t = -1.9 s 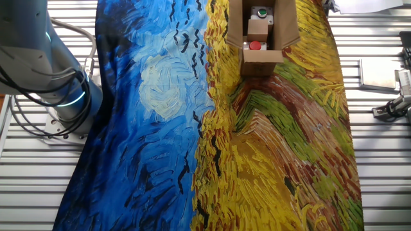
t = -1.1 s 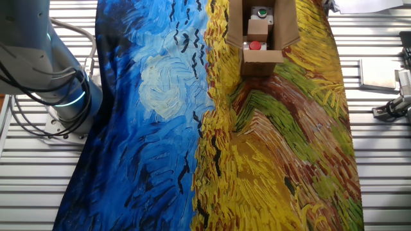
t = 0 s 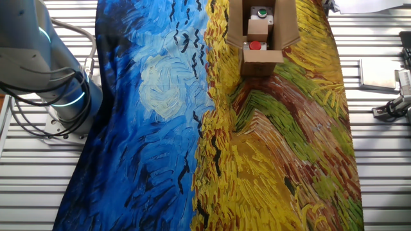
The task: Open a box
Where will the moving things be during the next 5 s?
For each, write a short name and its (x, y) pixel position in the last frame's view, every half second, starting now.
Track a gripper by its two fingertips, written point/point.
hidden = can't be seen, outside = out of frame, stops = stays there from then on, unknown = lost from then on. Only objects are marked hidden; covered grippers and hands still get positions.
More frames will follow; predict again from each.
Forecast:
gripper: outside outside outside outside (263, 12)/(263, 12) (264, 17)/(264, 17) (267, 20)/(267, 20) (279, 48)/(279, 48) (279, 55)/(279, 55) (280, 55)/(280, 55) (286, 78)/(286, 78)

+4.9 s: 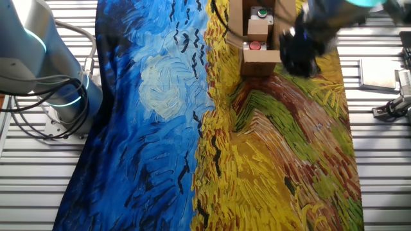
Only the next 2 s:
gripper: (284, 73)/(284, 73) (288, 93)/(288, 93) (286, 95)/(286, 95) (289, 106)/(289, 106) (294, 115)/(294, 115)

